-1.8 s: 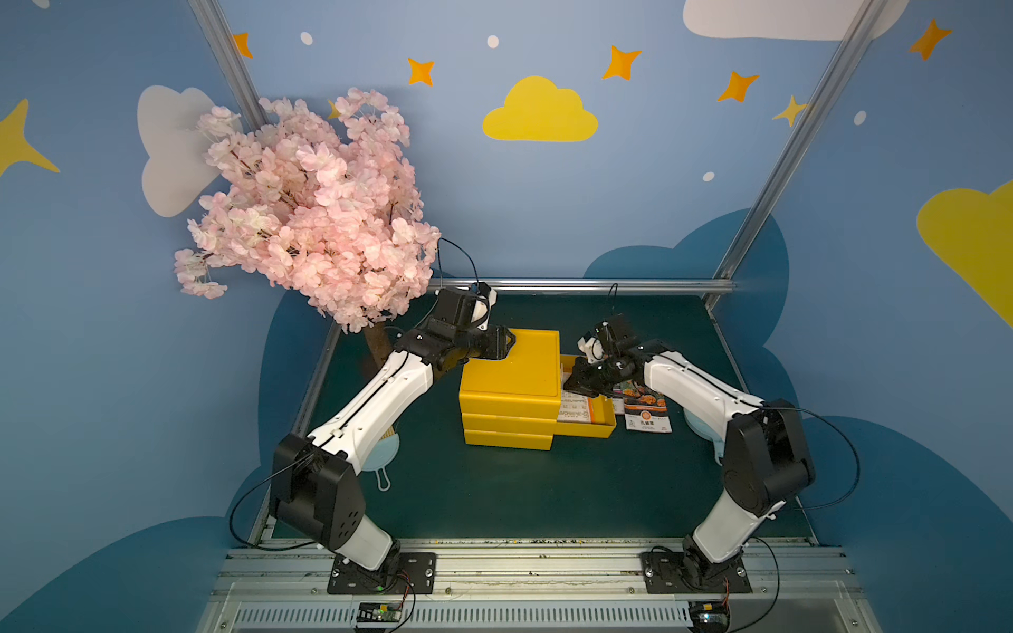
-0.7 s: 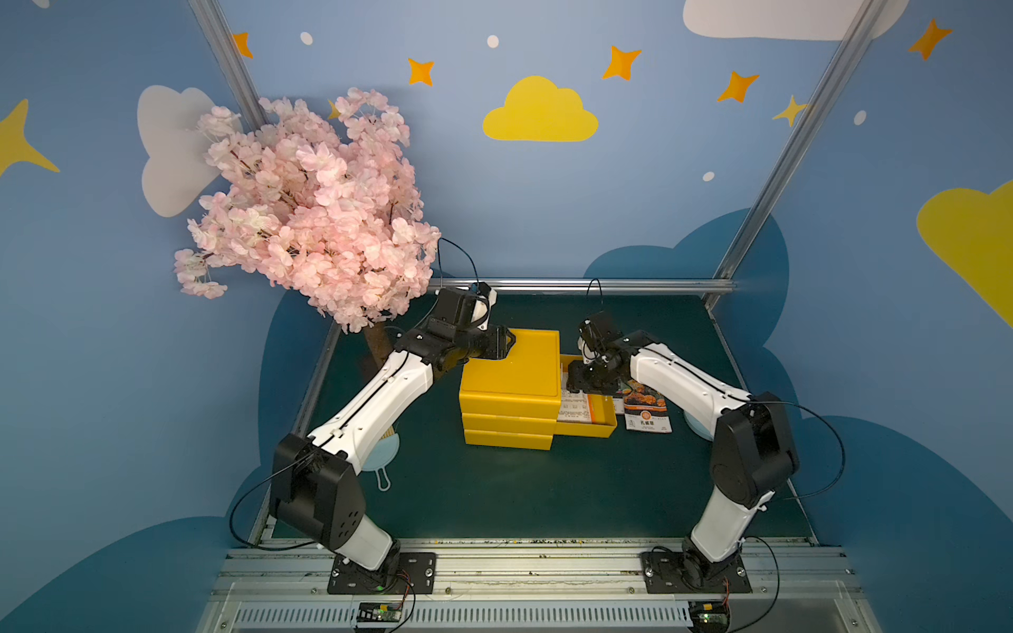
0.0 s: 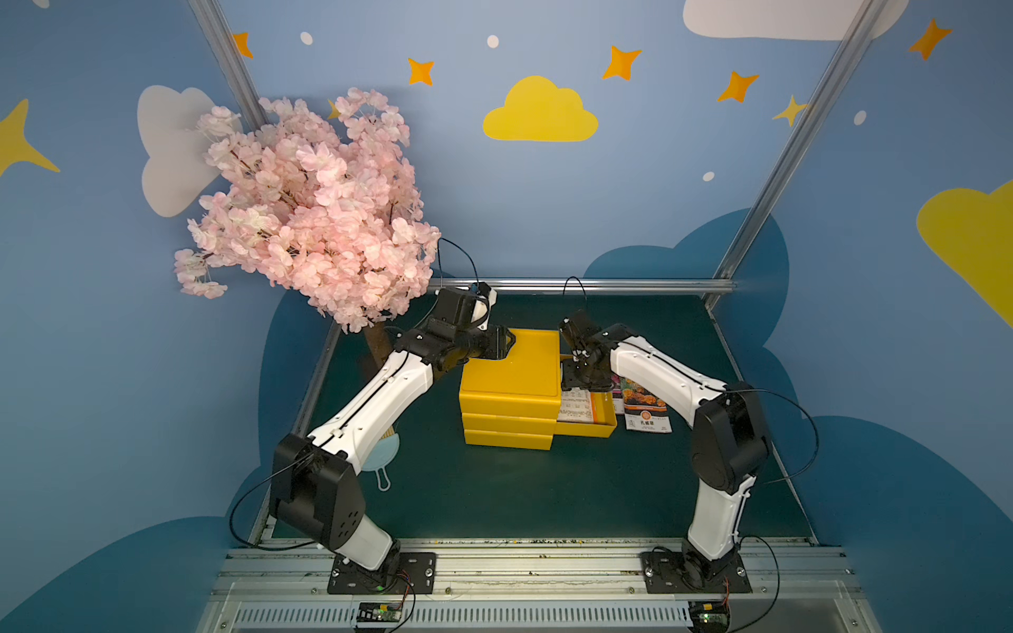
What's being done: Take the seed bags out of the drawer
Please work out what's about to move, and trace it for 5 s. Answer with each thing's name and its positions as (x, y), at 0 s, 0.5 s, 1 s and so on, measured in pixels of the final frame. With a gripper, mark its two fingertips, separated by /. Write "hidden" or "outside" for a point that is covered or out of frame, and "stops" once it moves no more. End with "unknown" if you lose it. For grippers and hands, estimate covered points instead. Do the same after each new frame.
orange seed bag with white label: (576, 394) (576, 394) (569, 394) (565, 394) (567, 394) (568, 394) (565, 394) (559, 393) (565, 391) (577, 389) (594, 381)
right gripper: (565, 383)/(567, 389) (567, 384)/(568, 391) (563, 381)/(565, 388) (562, 381)/(564, 388) (564, 385)/(565, 391) (565, 386)/(567, 392) (566, 387)/(568, 392) (569, 387)/(569, 391) (580, 383)/(580, 387) (593, 377)/(593, 381) (612, 369)/(612, 372)

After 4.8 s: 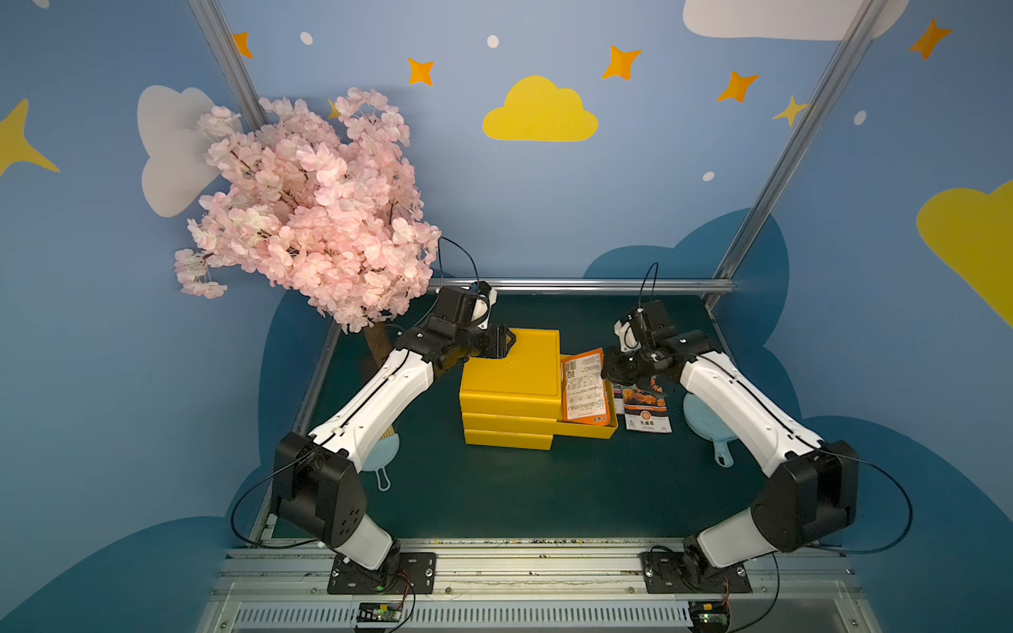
yellow middle drawer: (575, 396) (575, 396) (575, 396) (575, 396) (575, 396) (570, 397) (536, 396) (516, 396) (505, 396) stops
orange seed bag with white label: (584, 388) (626, 367) (650, 375) (647, 393) (638, 404) stops
left gripper: (514, 335)/(513, 342) (514, 335)/(513, 342) (514, 335)/(513, 342) (514, 335)/(513, 342) (514, 335)/(513, 342) (514, 337)/(513, 343) (516, 338)/(514, 345) (516, 340)/(514, 346) (509, 353)/(507, 359) stops
right gripper: (602, 373)/(602, 377) (643, 360)/(643, 363) (663, 364)/(663, 367) (655, 375)/(656, 379) (642, 382)/(643, 389) (611, 392)/(613, 397) (579, 394)/(579, 399) (563, 390)/(563, 394) (551, 388)/(551, 392) stops

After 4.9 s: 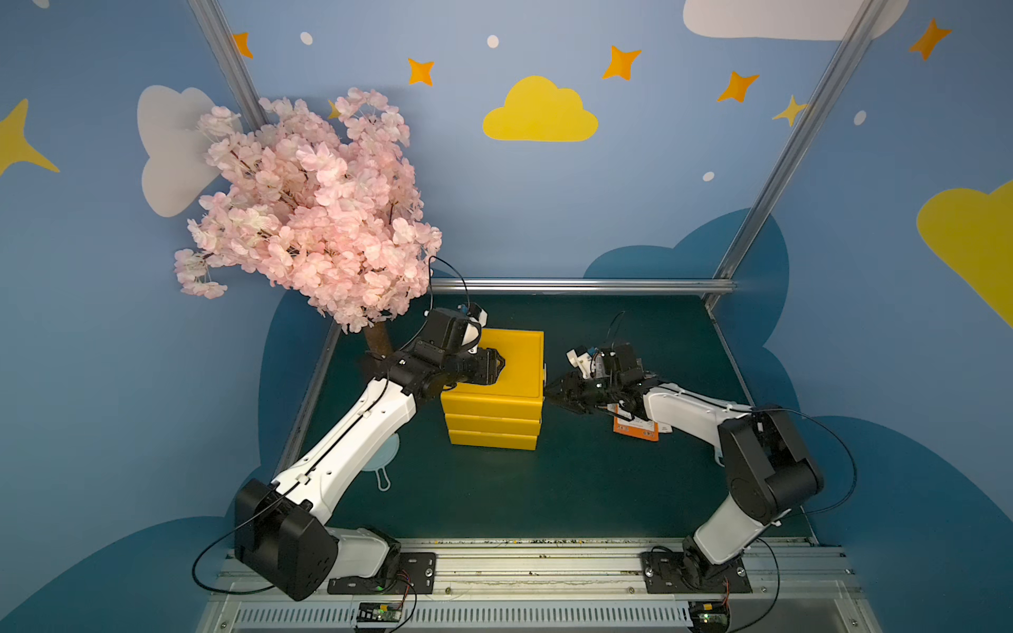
yellow bottom drawer: (497, 411) (497, 411) (497, 411) (497, 411) (497, 411) (497, 411) (500, 411) (523, 411) (545, 411) (554, 411) (557, 411)
right gripper: (544, 389)/(544, 394) (544, 386)/(544, 392) (567, 385)/(568, 392) (544, 408)/(547, 416) (543, 400)/(544, 406) (542, 400)/(543, 405) (544, 402)/(544, 406) (566, 403)/(566, 408) (586, 403)/(586, 407) (593, 402)/(593, 407) (596, 398)/(597, 404)

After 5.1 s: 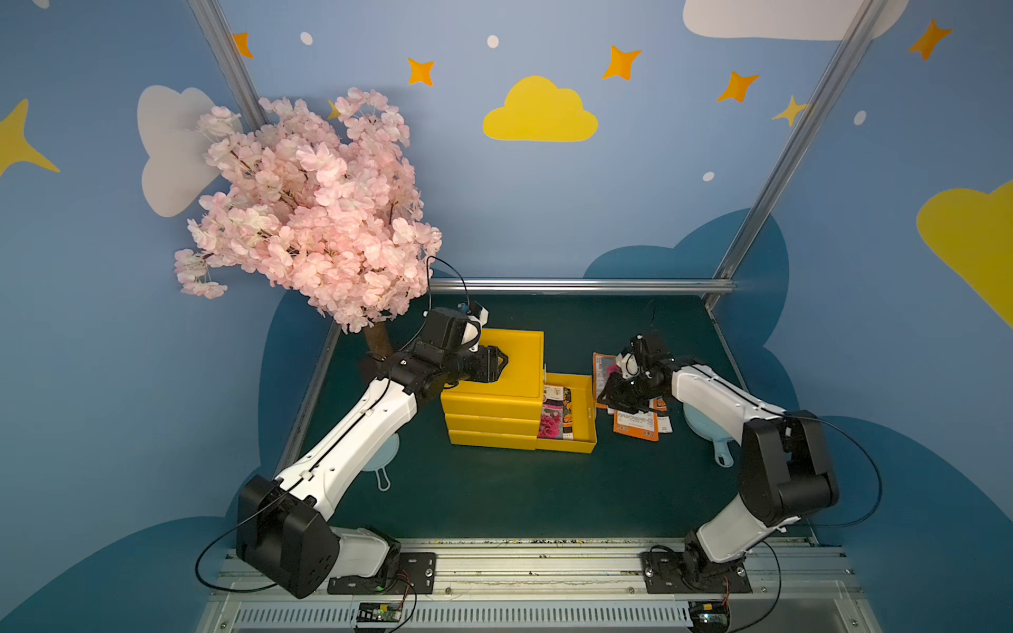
pink flower seed bag: (544, 410) (544, 410) (544, 410) (544, 410) (544, 410) (545, 409) (559, 403) (592, 394) (632, 391) (642, 404) (641, 410)
right gripper: (597, 397)/(598, 404) (582, 389)/(585, 398) (560, 398)/(563, 408) (555, 403)/(560, 413) (554, 402)/(558, 411) (557, 400)/(558, 405) (572, 389)/(572, 392) (608, 379)/(608, 382) (651, 375)/(651, 378) (663, 385)/(663, 389) (636, 381)/(642, 391)

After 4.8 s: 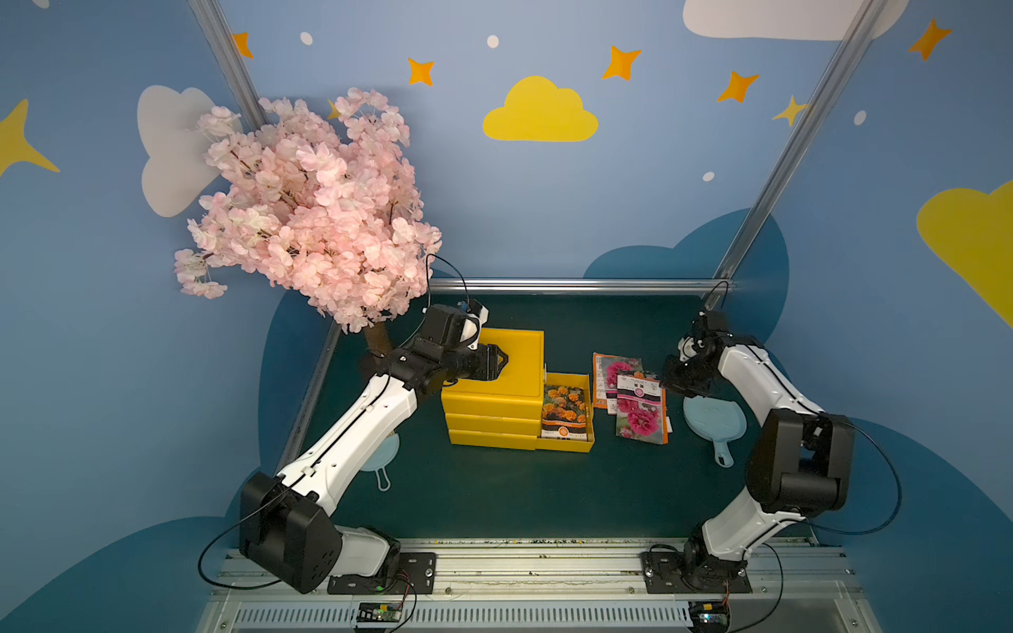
right gripper: (657, 377)/(663, 388) (604, 386)/(609, 396) (565, 402)/(570, 412) (550, 405)/(555, 415) stops

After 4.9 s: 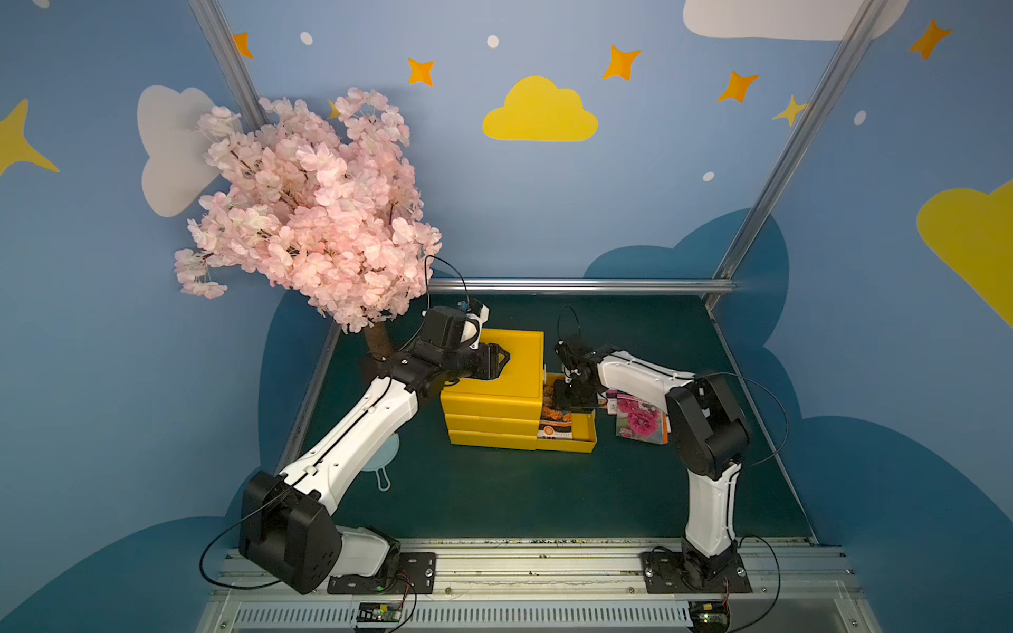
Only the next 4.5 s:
yellow bottom drawer: (557, 411) (557, 411) (557, 411) (557, 411) (557, 411) (557, 411) (557, 411) (557, 411) (542, 411) (513, 411)
marigold seed bag: (552, 411) (547, 410) (553, 407) (588, 395) (628, 389) (637, 404) (638, 411) stops
right gripper: (552, 404)/(557, 411) (550, 404)/(553, 408) (560, 396)/(561, 399) (601, 379)/(601, 382) (644, 376)/(644, 379) (655, 387)/(655, 391) (649, 390)/(653, 398) (619, 397)/(621, 403) (585, 403)/(585, 408) (556, 406)/(556, 411)

